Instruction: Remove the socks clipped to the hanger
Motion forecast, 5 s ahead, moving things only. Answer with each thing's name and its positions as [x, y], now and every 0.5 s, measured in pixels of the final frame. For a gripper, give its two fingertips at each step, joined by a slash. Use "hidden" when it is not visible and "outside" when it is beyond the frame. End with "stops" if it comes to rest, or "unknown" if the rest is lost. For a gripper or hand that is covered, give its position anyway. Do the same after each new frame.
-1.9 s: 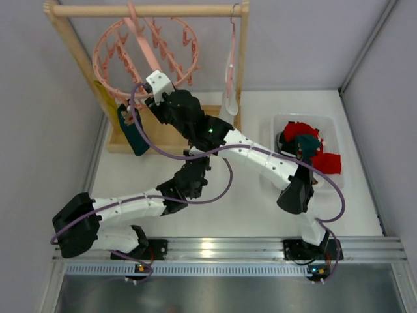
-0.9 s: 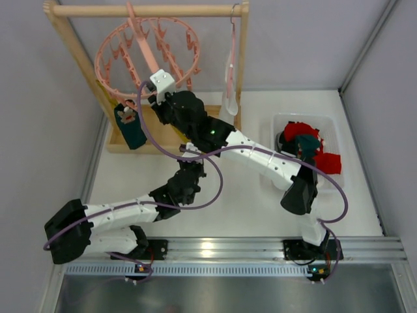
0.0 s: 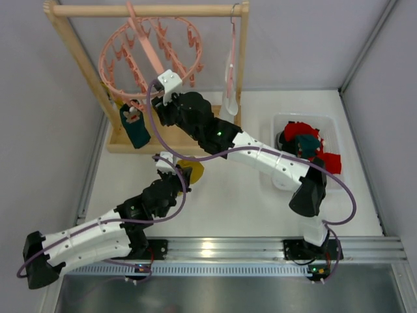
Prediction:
yellow sock: [191, 172] [196, 184] [228, 176] [288, 161] [301, 163] [296, 160] stops
dark green sock: [134, 125] [134, 130] [134, 125] [127, 127] [130, 122] [124, 122] [124, 121] [121, 120] [120, 118] stops
yellow sock: [113, 98] [108, 101] [117, 100] hidden [117, 95] hidden [116, 87] [114, 88] [118, 88] [119, 89] [124, 90]
robot's left gripper: [191, 168]/[191, 168] [196, 176]/[196, 176] [229, 174]/[229, 174] [287, 153]/[287, 153] [299, 152]/[308, 157] [263, 150]/[284, 162] [171, 166]/[194, 164] [136, 150]/[155, 141] [126, 135]/[146, 129] [114, 129]/[135, 127] [123, 111]/[127, 111]
robot's right gripper: [153, 106]/[162, 100] [166, 122]/[189, 104] [255, 137]/[284, 129] [326, 146]/[355, 152] [325, 148]/[355, 154] [315, 150]/[345, 154] [288, 147]/[317, 146] [256, 148]/[283, 142] [246, 151]/[272, 141] [246, 153]/[272, 143] [237, 158]/[262, 146]

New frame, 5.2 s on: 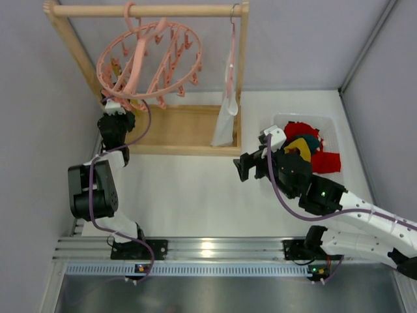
dark green sock: [120, 115] [128, 120] [150, 121] [180, 117] [190, 121] [191, 126] [192, 128] [194, 129] [195, 129] [191, 133] [186, 150]
yellow sock: [128, 90] [135, 99] [130, 114] [148, 130] [157, 131] [144, 129] [141, 129] [153, 133] [147, 132] [146, 130] [149, 132]
robot's left gripper: [127, 110]/[127, 110] [145, 127]/[145, 127] [161, 139]/[161, 139] [184, 131]/[184, 131] [190, 134]/[190, 134] [196, 138]/[196, 138] [197, 139]/[197, 139] [200, 139]/[200, 139] [200, 139]/[200, 139] [200, 141]/[200, 141] [201, 154]/[201, 154]
robot's right gripper: [235, 159]/[259, 146] [234, 159]/[258, 145] [233, 162]/[255, 147] [219, 129]/[244, 114] [180, 112]/[199, 99] [169, 101]/[184, 91] [166, 107]/[179, 97] [165, 105]/[177, 95] [169, 100]/[175, 95] [167, 98]/[171, 95] [163, 109]/[178, 97]

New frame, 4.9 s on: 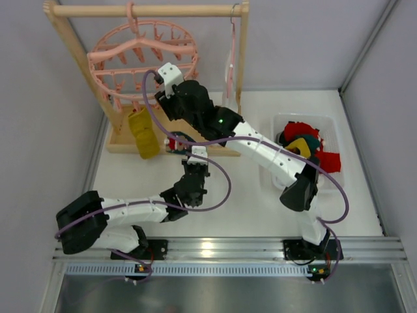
dark green sock: [180, 143] [204, 169] [243, 183] [293, 175] [313, 161] [305, 164] [307, 162] [305, 158] stops
yellow sock: [144, 133] [158, 129] [152, 132] [169, 127] [159, 131] [168, 127] [158, 132] [166, 128] [157, 131] [163, 127] [158, 130]
robot's left gripper: [199, 150]/[199, 150] [207, 162]/[207, 162] [250, 179]/[250, 179] [310, 175]/[310, 175] [325, 158]/[325, 158] [307, 163]/[312, 169] [303, 159]/[317, 174] [265, 165]/[283, 177] [211, 175]/[233, 183] [171, 177]/[195, 178] [135, 164]/[161, 161]
robot's right gripper: [164, 103]/[174, 96] [177, 124]/[197, 103] [266, 143]/[293, 128] [303, 146]/[332, 139] [324, 147]/[353, 144] [322, 148]/[351, 144] [318, 148]/[347, 144] [312, 147]/[340, 142] [284, 149]/[312, 141] [225, 155]/[249, 142] [186, 155]/[207, 140]

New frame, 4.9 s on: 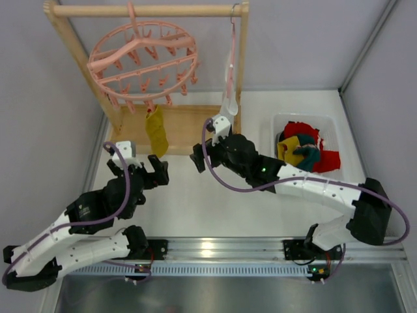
yellow sock: [156, 131] [163, 127] [156, 128] [159, 131] [172, 136] [178, 141] [178, 140] [178, 141] [180, 142] [180, 141] [188, 145]
robot's left gripper: [140, 164]/[166, 162] [113, 168]/[137, 162] [116, 168]/[141, 162] [117, 167]/[142, 162] [135, 132]/[162, 126] [164, 107]/[192, 102] [165, 100]/[188, 92] [164, 102]/[185, 93] [161, 105]/[183, 96] [163, 104]/[181, 96] [168, 101]/[173, 98]
robot's right gripper: [191, 155]/[212, 141] [161, 148]/[179, 133] [149, 143]/[166, 128] [149, 134]/[151, 132] [163, 142]/[163, 142] [166, 145]/[166, 145] [167, 146]/[168, 146] [168, 147]/[169, 146] [169, 147]/[169, 146] [169, 148]/[169, 148] [171, 150]/[171, 150]

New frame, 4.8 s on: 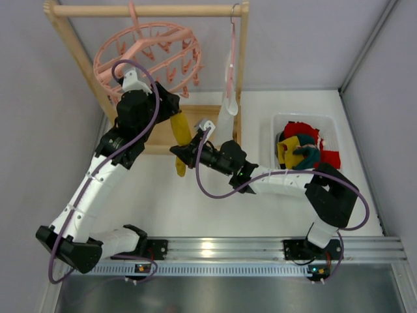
dark green sock: [308, 158] [308, 158] [308, 158] [308, 159] [309, 163] [311, 169] stops
yellow sock: [181, 141] [202, 153] [228, 164] [273, 162] [298, 156] [300, 157] stops
robot's left gripper: [164, 102]/[177, 96] [168, 98]/[173, 96] [163, 109]/[182, 100] [150, 137]/[170, 132] [139, 157]/[163, 155] [129, 165]/[153, 162] [126, 165]/[150, 160] [122, 159]/[148, 156] [121, 161]/[146, 158] [124, 162]/[149, 160] [125, 161]/[151, 161]
robot's right gripper: [170, 149]/[170, 149] [176, 155]/[176, 155] [217, 155]/[217, 154] [275, 144]/[276, 144] [307, 139]/[308, 139] [296, 147]/[304, 150] [298, 124]/[320, 132] [307, 140]/[336, 139] [321, 156]/[353, 159] [320, 161]/[352, 163] [320, 162]/[351, 164]

